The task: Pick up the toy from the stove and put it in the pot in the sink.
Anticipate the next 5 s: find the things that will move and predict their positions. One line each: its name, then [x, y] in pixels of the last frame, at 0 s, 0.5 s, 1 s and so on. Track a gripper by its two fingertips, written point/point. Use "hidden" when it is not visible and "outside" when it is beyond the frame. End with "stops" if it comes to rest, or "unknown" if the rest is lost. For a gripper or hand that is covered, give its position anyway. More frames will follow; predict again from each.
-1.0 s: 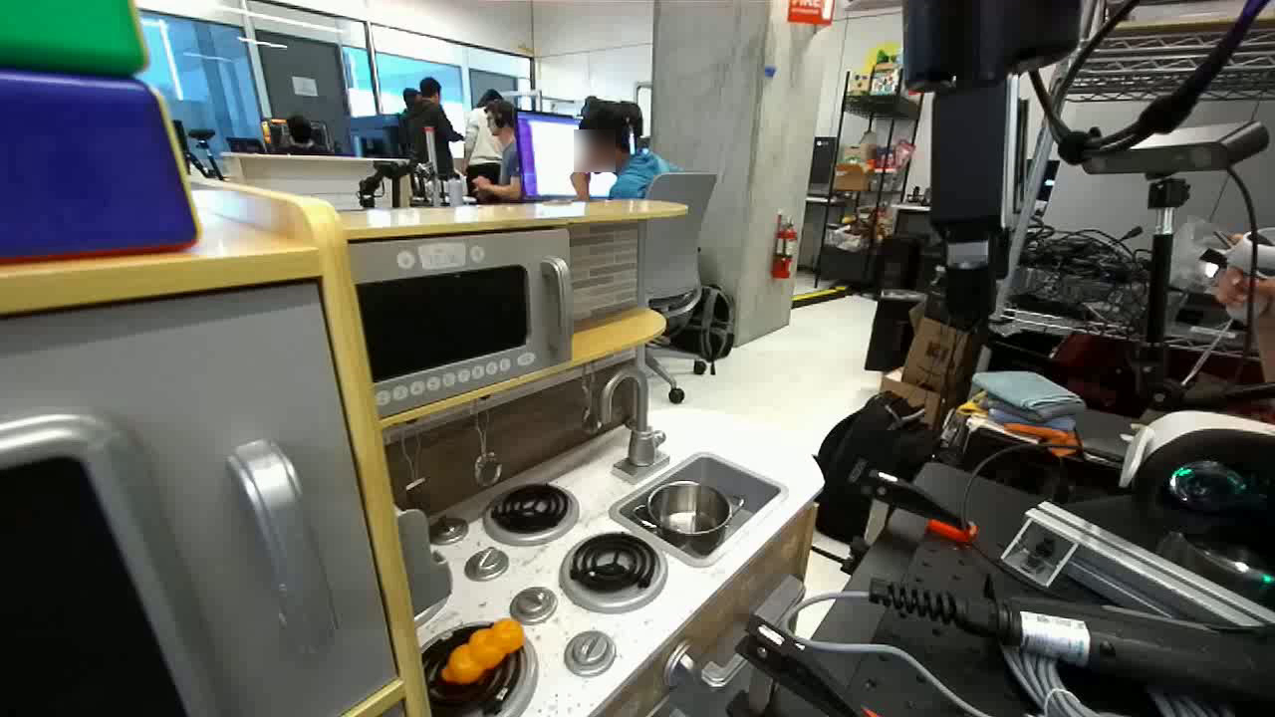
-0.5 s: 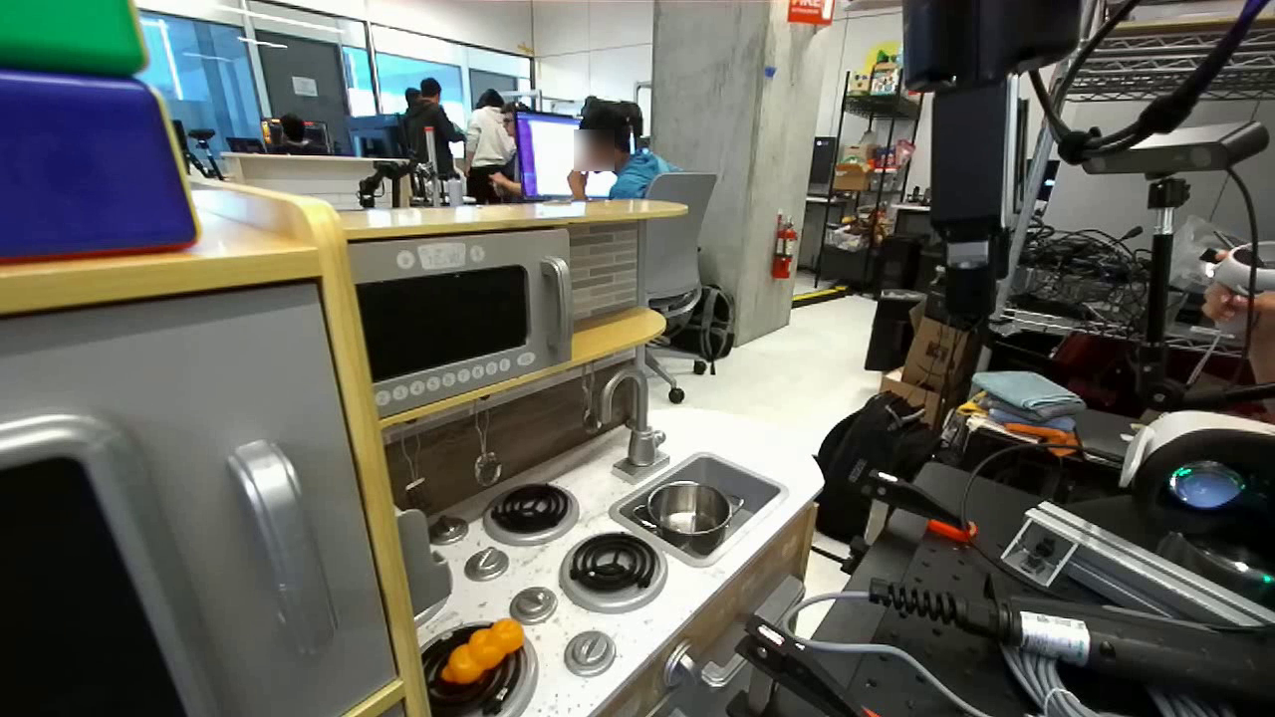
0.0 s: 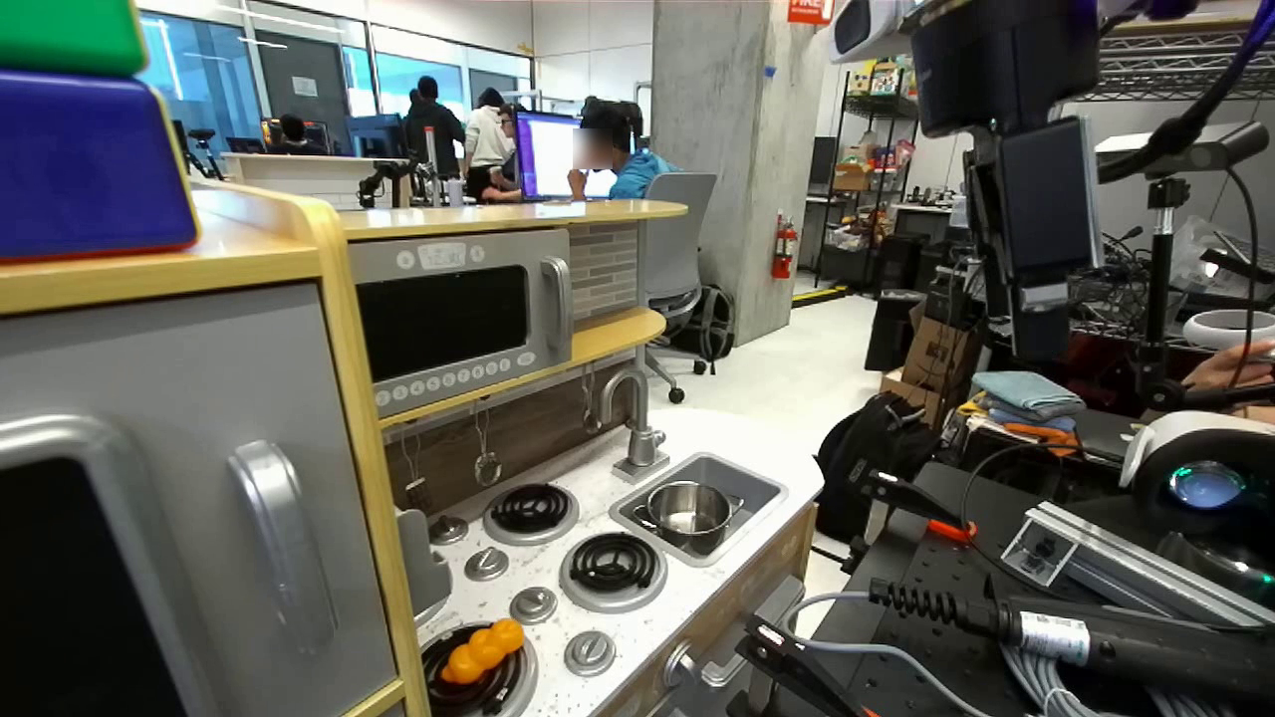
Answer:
gripper: [1009, 312]/[1040, 351] [1005, 345]/[1097, 381] [993, 333]/[1103, 364] [885, 372]/[955, 424] [775, 440]/[809, 506] [731, 430]/[755, 493] [743, 391]/[801, 436] [739, 414]/[812, 460] [691, 426]/[751, 481] [616, 533]/[668, 595] [563, 556]/[603, 624]

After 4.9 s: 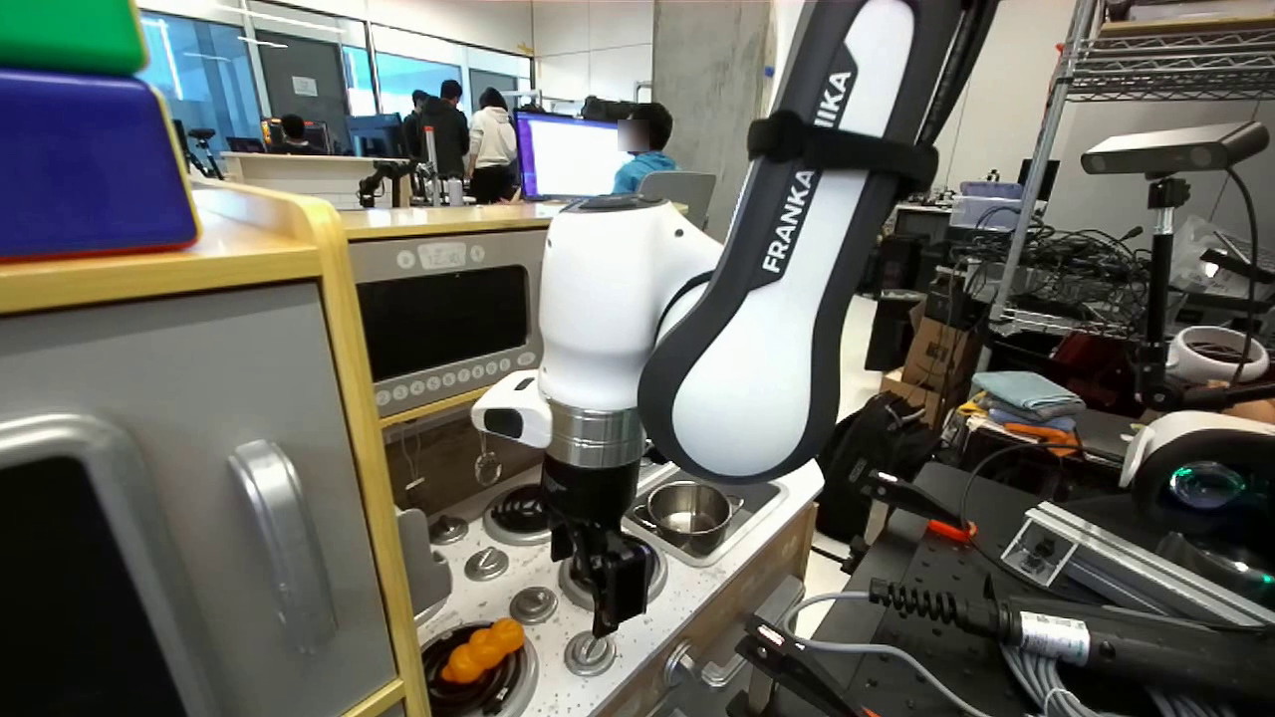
orange toy: [482, 651] [482, 651] [482, 651] [482, 652] [482, 660] [482, 676] [491, 564] [596, 490] [685, 478] [705, 511] [677, 520]
gripper: [563, 559]/[604, 628] [579, 533]/[623, 595] [539, 582]/[581, 647] [493, 608]/[526, 680] [494, 640]/[514, 696] [506, 657]/[515, 692] [505, 557]/[508, 587] [603, 488]/[604, 511] [709, 475]/[706, 493] [754, 509]/[747, 527] [728, 519]/[720, 537]

